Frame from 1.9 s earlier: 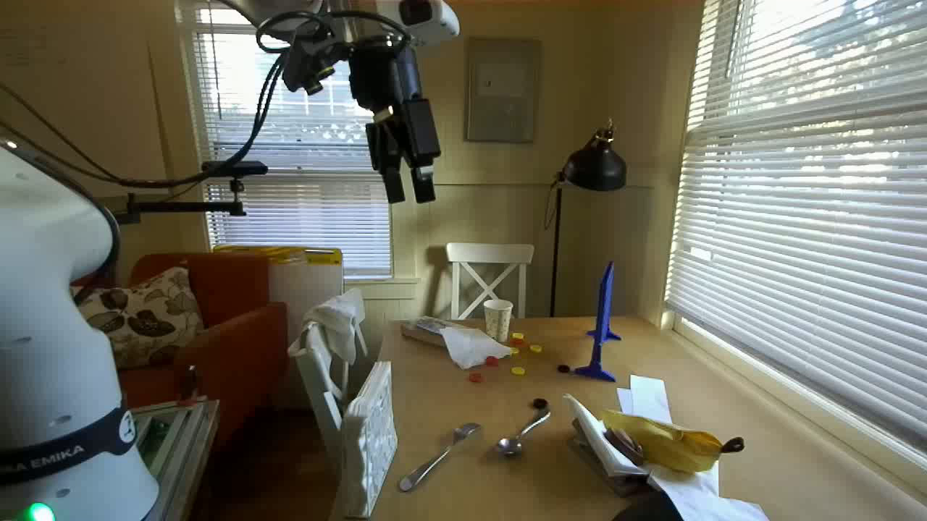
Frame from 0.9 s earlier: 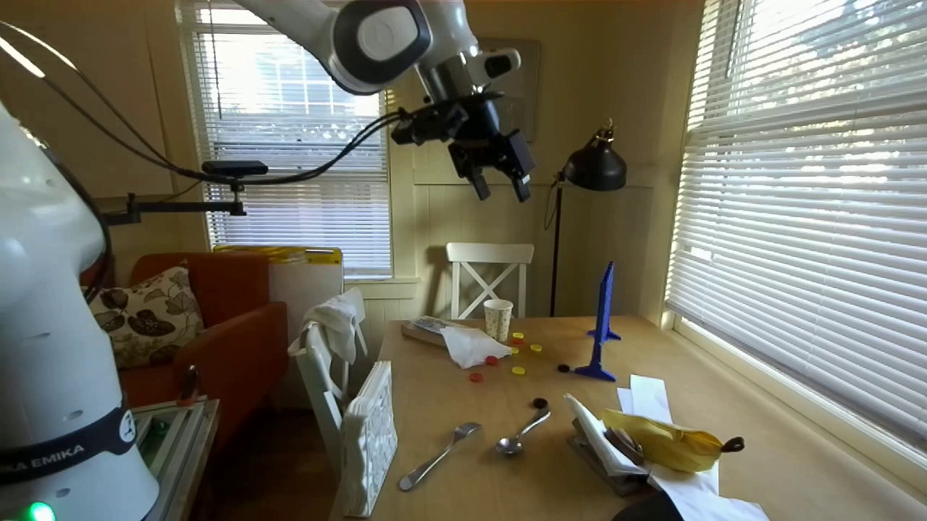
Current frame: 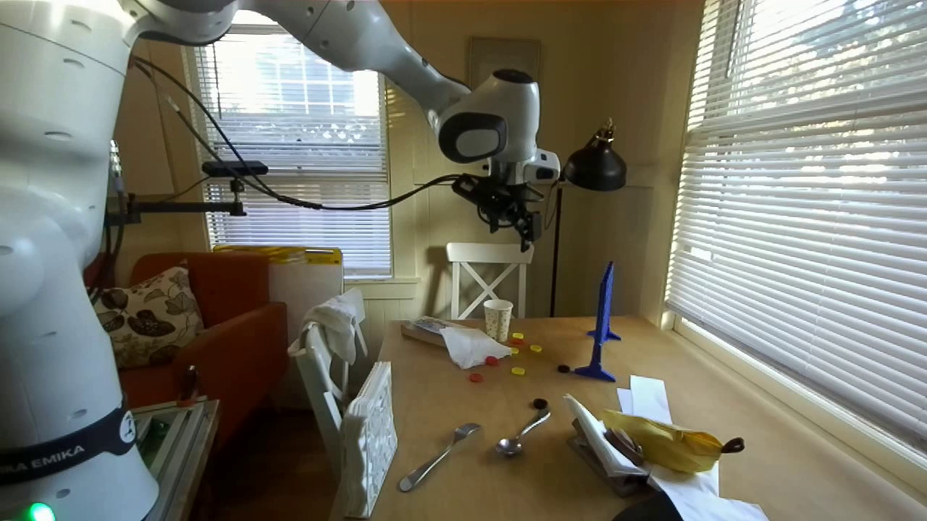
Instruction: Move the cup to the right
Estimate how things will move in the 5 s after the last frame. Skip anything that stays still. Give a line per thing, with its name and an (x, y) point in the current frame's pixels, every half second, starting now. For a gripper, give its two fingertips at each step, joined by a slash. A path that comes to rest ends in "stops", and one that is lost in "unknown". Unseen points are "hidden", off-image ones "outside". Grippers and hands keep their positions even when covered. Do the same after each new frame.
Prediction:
gripper: (525, 250)/(496, 233) (527, 250)/(500, 231) (516, 288)/(496, 265) (490, 307)/(472, 284) (513, 301)/(496, 280) (511, 314)/(497, 293) (506, 318)/(494, 302) (506, 319)/(500, 313) (508, 313)/(493, 298) (511, 314)/(492, 295) (521, 315)/(502, 295)

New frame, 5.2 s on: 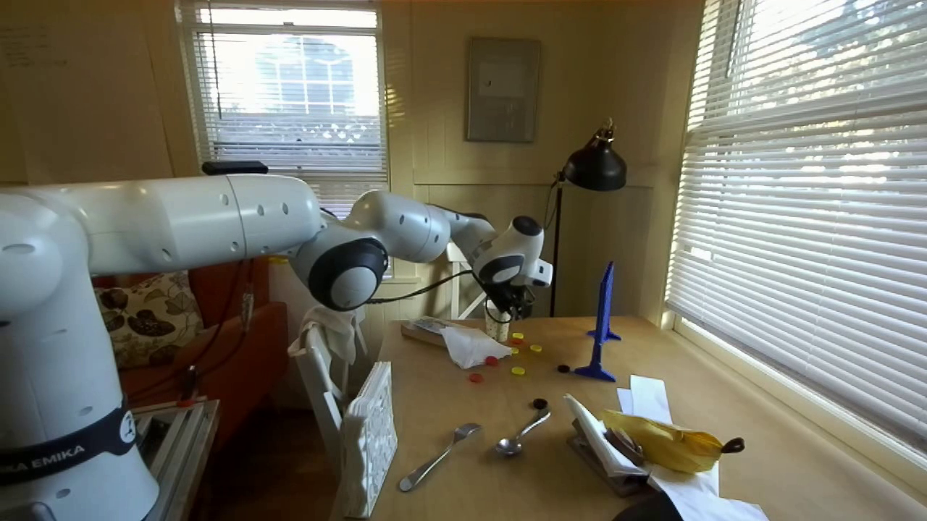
speckled paper cup: (498, 320) (498, 320) (499, 319) (505, 307) (517, 290) (503, 292) (465, 293) (440, 293) (420, 308) (398, 301) (396, 274)
gripper: (518, 319)/(501, 298) (512, 314)/(504, 302) (511, 307)/(511, 306) (515, 298)/(515, 297) (529, 281)/(529, 281) (513, 281)/(513, 280) (469, 280)/(469, 279) (461, 275)/(461, 274) (436, 295)/(436, 294) (405, 284)/(405, 284) (401, 248)/(401, 248)

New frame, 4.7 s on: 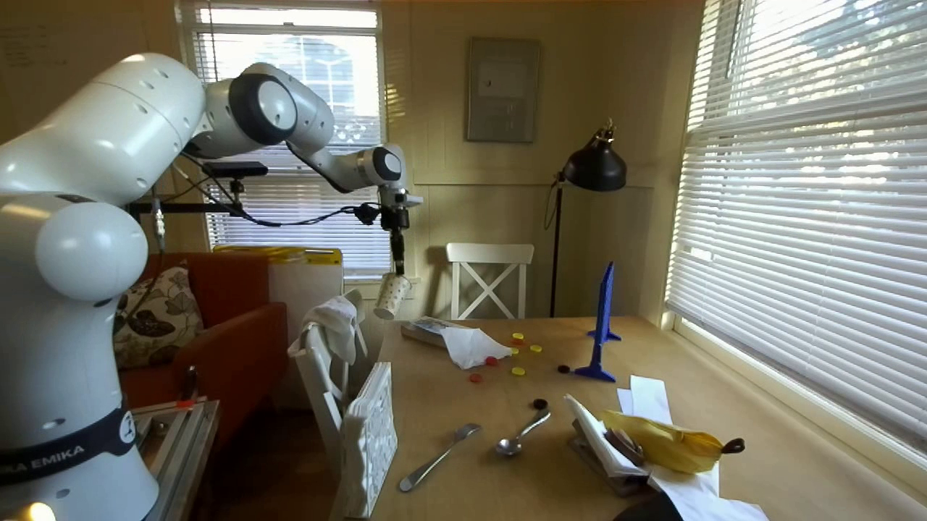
speckled paper cup: (392, 297) (396, 264) (389, 255) (373, 248) (355, 242) (351, 220) (333, 175) (324, 151) (317, 133) (318, 119) (324, 107)
gripper: (402, 273)/(402, 273) (399, 239)/(399, 239) (403, 233)/(403, 233) (361, 222)/(361, 222) (349, 223)/(350, 222) (326, 199)/(327, 199) (309, 135)/(310, 134) (336, 121)/(337, 120) (312, 99)/(314, 98) (290, 95)/(291, 94) (291, 56)/(293, 54)

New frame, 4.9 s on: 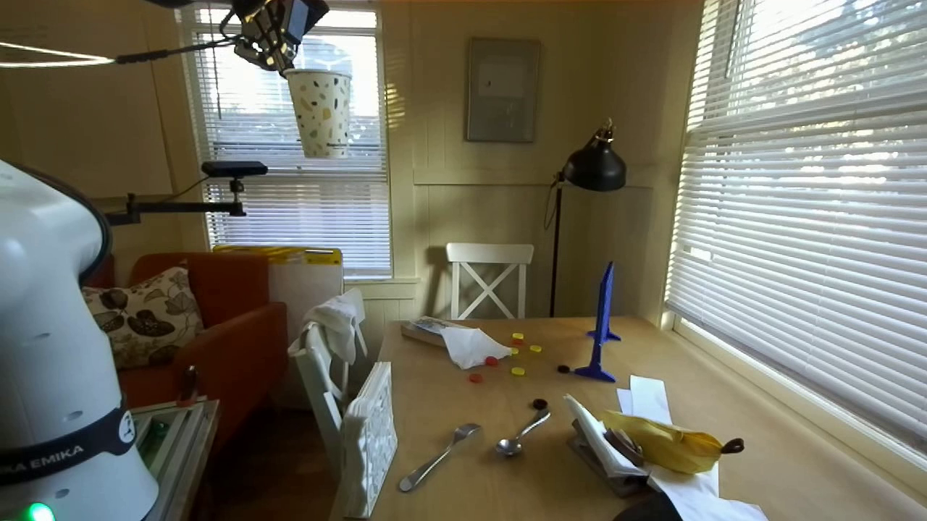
speckled paper cup: (322, 111) (331, 95) (341, 78) (378, 69) (482, 72) (555, 72) (594, 69) (605, 204) (618, 270) (611, 317) (596, 359)
gripper: (292, 72)/(294, 70) (293, 19)/(294, 17) (297, 14)/(299, 12) outside outside outside outside (575, 141)/(578, 140) (601, 224)/(604, 223) (596, 243)/(598, 242) (594, 314)/(596, 314)

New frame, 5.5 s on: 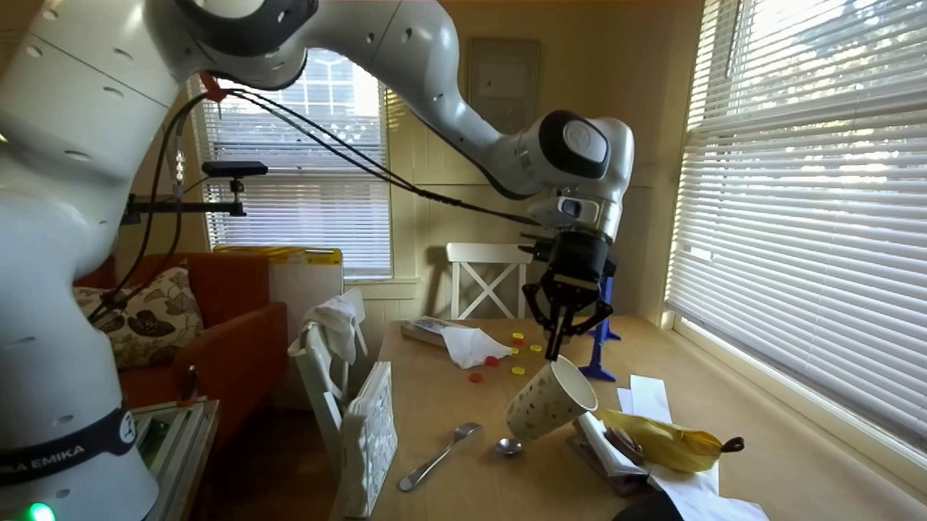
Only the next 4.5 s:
speckled paper cup: (552, 399) (560, 414) (585, 423) (585, 425) (584, 427) (582, 427) (568, 428) (552, 440) (551, 464) (550, 479)
gripper: (553, 360)/(556, 360) (561, 368)/(563, 369) (578, 375)/(579, 375) (582, 387)/(584, 387) (577, 389)/(578, 390) (573, 390)/(575, 390) (555, 390)/(557, 390) (520, 388)/(543, 390) (508, 383)/(556, 385) (524, 349)/(575, 342)

